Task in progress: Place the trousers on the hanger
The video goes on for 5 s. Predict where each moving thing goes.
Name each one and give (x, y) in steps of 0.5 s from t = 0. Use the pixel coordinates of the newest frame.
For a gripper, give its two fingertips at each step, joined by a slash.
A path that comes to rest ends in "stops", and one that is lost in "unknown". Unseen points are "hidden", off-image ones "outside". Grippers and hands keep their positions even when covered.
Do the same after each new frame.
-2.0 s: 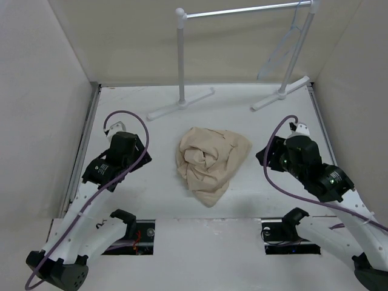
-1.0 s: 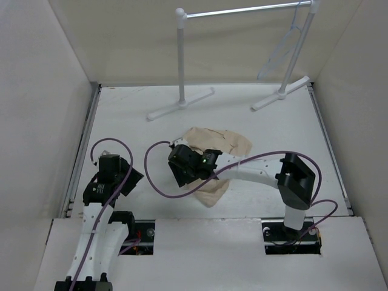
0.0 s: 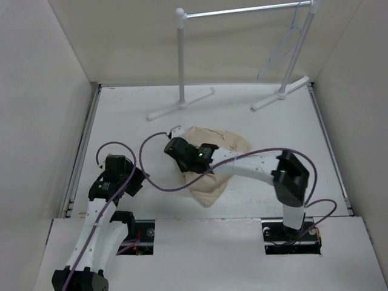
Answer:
beige trousers: (211, 161) (213, 152) (211, 150) (197, 152) (208, 174) (205, 169) (199, 165) (185, 160) (184, 160) (181, 144) (185, 143)
robot's left gripper: (141, 185)/(148, 175) (174, 182)/(187, 172) (172, 144)/(174, 142) (106, 87)/(108, 83) (159, 154)/(172, 149) (166, 202)/(181, 201) (157, 107)/(161, 104) (132, 136)/(148, 128) (136, 162)/(144, 156) (100, 119)/(102, 117) (92, 105)/(94, 102)
robot's right gripper: (185, 161)/(185, 161) (251, 136)/(251, 136) (243, 119)/(243, 119) (278, 100)/(278, 100) (280, 124)/(286, 134) (261, 142)/(271, 150) (256, 158)/(267, 165) (260, 163)/(263, 165) (243, 163)/(246, 165) (273, 120)/(273, 120) (281, 101)/(281, 101)

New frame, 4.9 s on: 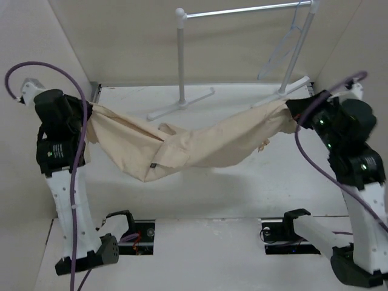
beige trousers: (182, 142) (200, 145) (197, 147) (195, 151) (181, 150) (201, 146) (200, 143) (199, 143) (188, 144) stops
robot's left gripper: (85, 102)/(86, 100) (123, 135)/(134, 125) (139, 164)/(150, 155) (140, 146)/(141, 145) (91, 99)/(92, 97) (145, 107)/(156, 100) (174, 163)/(186, 159) (183, 161)/(185, 161) (134, 145)/(135, 143) (137, 143)/(145, 138) (149, 174)/(159, 171)
robot's right gripper: (289, 100)/(289, 100) (268, 113)/(268, 113) (269, 131)/(269, 131) (269, 139)/(269, 139) (292, 136)/(292, 136) (269, 119)/(269, 119) (272, 114)/(272, 114) (276, 116)/(276, 116) (282, 117)/(282, 117) (280, 111)/(284, 115) (265, 125)/(266, 125)

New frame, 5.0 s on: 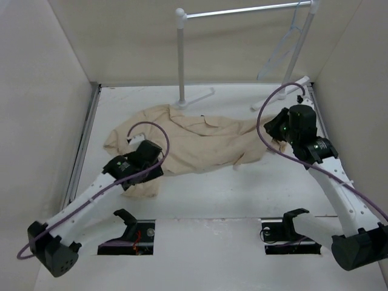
robot's left gripper: (149, 175)/(159, 171) (157, 188)/(159, 187) (157, 165)/(159, 163) (117, 190)/(123, 177) (129, 166)/(136, 155) (107, 124)/(108, 123) (113, 157)/(120, 146) (115, 155)/(116, 154) (85, 114)/(91, 104) (139, 147)/(147, 139) (163, 182)/(177, 177)
robot's right gripper: (265, 125)/(266, 125) (242, 163)/(252, 167) (240, 154)/(250, 159) (243, 148)/(254, 153) (241, 152)/(249, 155) (253, 150)/(263, 156) (254, 152)/(267, 160) (251, 157)/(264, 164) (258, 154)/(271, 163) (274, 148)/(280, 155) (264, 147)/(272, 157)

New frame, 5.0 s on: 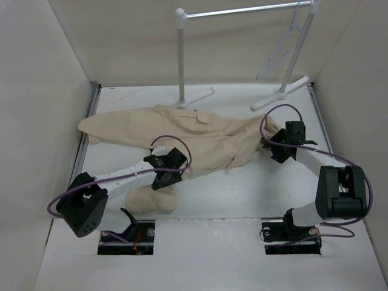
beige trousers: (182, 143) (175, 144) (176, 156) (176, 158) (176, 158) (204, 117) (199, 157) (201, 162) stops
robot's left gripper: (161, 184)/(174, 180) (136, 176)/(137, 175) (118, 165)/(119, 163) (121, 169)/(123, 168) (123, 167)/(124, 165) (101, 125)/(102, 123) (110, 178)/(112, 176) (97, 175)/(109, 162) (103, 155)/(110, 144) (105, 140)/(106, 138) (104, 81)/(105, 79)
robot's right gripper: (264, 147)/(271, 156) (283, 137)/(283, 137) (280, 169)/(283, 173) (280, 157)/(290, 168) (279, 164)/(279, 164) (302, 71)/(303, 71) (281, 175)/(281, 175) (289, 149)/(300, 161) (246, 160)/(250, 162) (244, 165)/(249, 167) (246, 160)/(256, 167)

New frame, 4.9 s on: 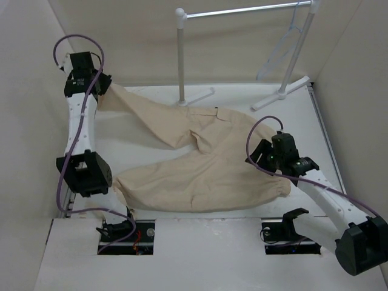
beige trousers: (201, 159) (201, 162) (200, 162) (200, 162) (199, 162) (197, 161) (197, 161) (204, 152) (207, 150) (206, 150) (202, 149)
robot's left gripper: (107, 84)/(108, 82) (92, 141)/(93, 139) (85, 139)/(91, 127) (111, 138)/(119, 130) (111, 132)/(112, 131) (102, 111)/(104, 109) (117, 122)/(125, 113) (110, 148)/(119, 136) (111, 188)/(119, 174) (116, 187)/(117, 185) (90, 158)/(97, 146)
robot's right gripper: (246, 160)/(256, 167) (244, 159)/(256, 166) (256, 159)/(257, 159) (257, 143)/(263, 149) (285, 140)/(291, 150) (284, 134)/(291, 142) (280, 140)/(280, 140) (303, 113)/(303, 113) (284, 106)/(290, 117) (265, 127)/(272, 136) (257, 141)/(265, 149)

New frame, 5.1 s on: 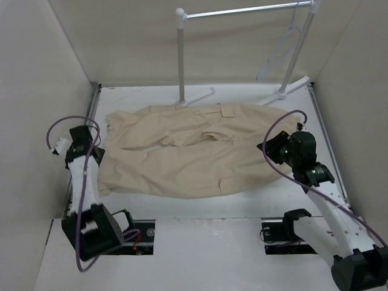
beige trousers: (201, 149) (201, 149) (201, 149) (201, 149) (201, 149) (198, 149) (199, 151) (199, 150) (198, 139) (198, 121) (198, 118)
robot's left gripper: (92, 171)/(98, 158) (114, 202)/(116, 187) (113, 184)/(113, 181) (112, 175)/(113, 173) (99, 171)/(100, 169) (104, 165)/(108, 158) (116, 204)/(121, 192) (120, 193)/(120, 191) (102, 147)/(103, 145) (105, 102)/(106, 101) (110, 105)/(114, 95)
robot's right gripper: (258, 145)/(261, 148) (250, 158)/(260, 164) (276, 160)/(285, 171) (294, 163)/(300, 173) (298, 161)/(298, 161) (298, 138)/(298, 138) (285, 151)/(285, 151) (282, 151)/(282, 151) (285, 152)/(285, 152) (294, 101)/(294, 101) (278, 88)/(284, 97)

